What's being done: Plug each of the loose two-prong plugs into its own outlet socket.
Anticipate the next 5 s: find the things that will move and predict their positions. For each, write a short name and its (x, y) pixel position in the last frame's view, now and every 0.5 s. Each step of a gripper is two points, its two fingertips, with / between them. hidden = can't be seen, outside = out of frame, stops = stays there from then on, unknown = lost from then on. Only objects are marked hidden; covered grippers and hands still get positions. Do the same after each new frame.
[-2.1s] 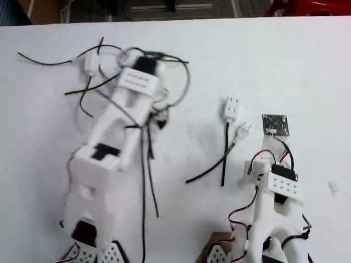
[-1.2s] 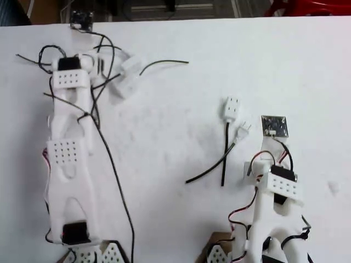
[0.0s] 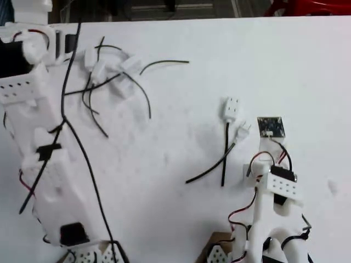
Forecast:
white outlet socket with black cord: (231, 109) (231, 109) (231, 109) (231, 108) (234, 104) (222, 102) (180, 113) (145, 140) stops
left gripper: (50, 44)/(77, 42) (50, 78)/(80, 78) (76, 119)/(103, 124) (79, 124)/(107, 128) (81, 130)/(109, 134) (76, 129)/(104, 131) (64, 130)/(90, 127) (58, 130)/(84, 124) stops
right gripper: (256, 178)/(262, 179) (272, 144)/(283, 146) (234, 125)/(251, 129) (225, 114)/(243, 118) (226, 107)/(242, 111) (214, 103)/(230, 105) (172, 112)/(189, 109) (136, 142)/(153, 135) (144, 133)/(167, 125) (192, 86)/(224, 85) (235, 120)/(263, 121)

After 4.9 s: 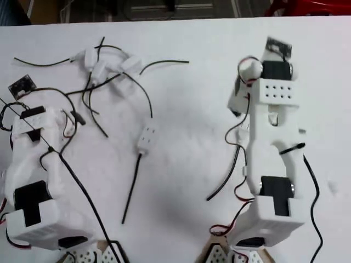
white two-prong plug with black cord: (242, 133) (242, 133) (241, 131) (223, 122) (131, 113) (114, 136) stops
left gripper: (59, 130)/(85, 124) (59, 130)/(85, 124) (59, 130)/(85, 124) (59, 130)/(85, 124) (37, 131)/(62, 122) (37, 131)/(62, 122) (70, 128)/(95, 124) (97, 125)/(123, 127) (99, 129)/(124, 133) (102, 135)/(123, 139) (104, 133)/(123, 135)
right gripper: (236, 116)/(265, 117) (231, 133)/(256, 136) (235, 130)/(247, 133) (216, 123)/(229, 123) (123, 116)/(137, 111) (106, 141)/(119, 133) (146, 101)/(166, 95) (192, 84)/(216, 82) (208, 103)/(231, 101) stops

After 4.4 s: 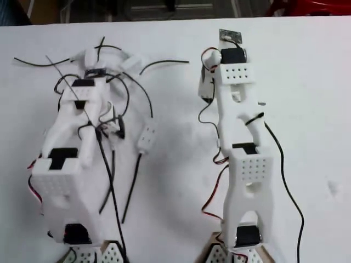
white two-prong plug with black cord: (112, 138) (112, 138) (112, 138) (113, 140) (114, 142) (115, 136) (115, 127) (115, 117) hidden hidden hidden
left gripper: (101, 136)/(123, 139) (104, 133)/(123, 136) (107, 131)/(124, 133) (109, 134)/(125, 136) (110, 136)/(124, 138) (110, 128)/(125, 129) (111, 115)/(127, 115) (111, 102)/(128, 101) (104, 98)/(123, 98) (96, 96)/(115, 98) (96, 98)/(116, 99)
right gripper: (207, 103)/(230, 102) (207, 103)/(230, 102) (207, 103)/(230, 102) (206, 105)/(229, 104) (206, 106)/(229, 105) (206, 106)/(229, 105) (206, 106)/(229, 105) (206, 106)/(229, 105) (160, 105)/(185, 96) (103, 104)/(131, 86) (91, 116)/(116, 94)

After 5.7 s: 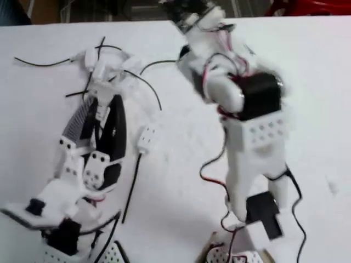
white two-prong plug with black cord: (103, 103) hidden hidden hidden hidden (144, 123) (148, 129) (146, 128) (146, 130) (145, 131) (143, 132)
left gripper: (93, 96)/(118, 95) (101, 103)/(124, 103) (108, 110)/(130, 112) (119, 112)/(138, 115) (131, 112)/(148, 116) (139, 122)/(154, 125) (142, 127)/(156, 131) (141, 128)/(156, 131) (140, 129)/(155, 133) (138, 132)/(153, 136) (136, 134)/(152, 139)
right gripper: (179, 61)/(197, 50) (208, 85)/(225, 79) (236, 109)/(253, 107) (247, 140)/(262, 141) (237, 166)/(250, 166) stops

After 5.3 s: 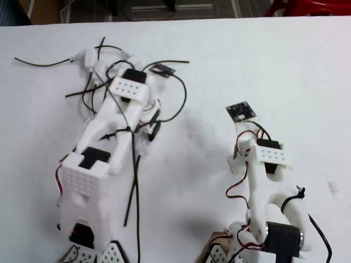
white outlet socket with black cord: (143, 141) (144, 141) (142, 137) (116, 90) (112, 78) (111, 72) stops
white two-prong plug with black cord: (142, 132) (143, 135) (141, 132) (114, 86) hidden hidden hidden hidden (110, 64) stops
left gripper: (135, 136)/(151, 141) (134, 146)/(153, 152) (134, 144)/(150, 150) (109, 95)/(127, 101) (105, 81)/(122, 87) (102, 69)/(129, 78) (103, 65)/(134, 75) (97, 52)/(132, 61) (54, 45)/(92, 41) (0, 101)/(5, 89) outside
right gripper: (237, 167)/(251, 167) (237, 167)/(251, 167) (237, 167)/(251, 168) (237, 167)/(251, 168) (237, 167)/(250, 168) (237, 168)/(250, 168) (237, 169)/(250, 169) (237, 169)/(250, 170) (240, 159)/(253, 160) (260, 111)/(269, 112) (315, 84)/(323, 84)

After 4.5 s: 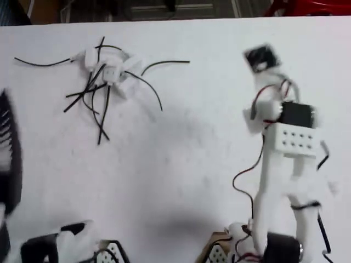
left gripper: (0, 101)/(5, 89) outside outside (27, 194)/(80, 182) (65, 159)/(109, 157) (83, 178)/(117, 183) (86, 188)/(118, 194) (84, 171)/(117, 174) (83, 153)/(112, 152) (90, 159)/(96, 159) (97, 189)/(105, 190)
right gripper: (256, 113)/(265, 114) (316, 78)/(325, 78) (298, 167)/(306, 166) (267, 191)/(274, 189) (233, 152)/(238, 151) (226, 175)/(232, 174) (226, 182)/(232, 181) stops

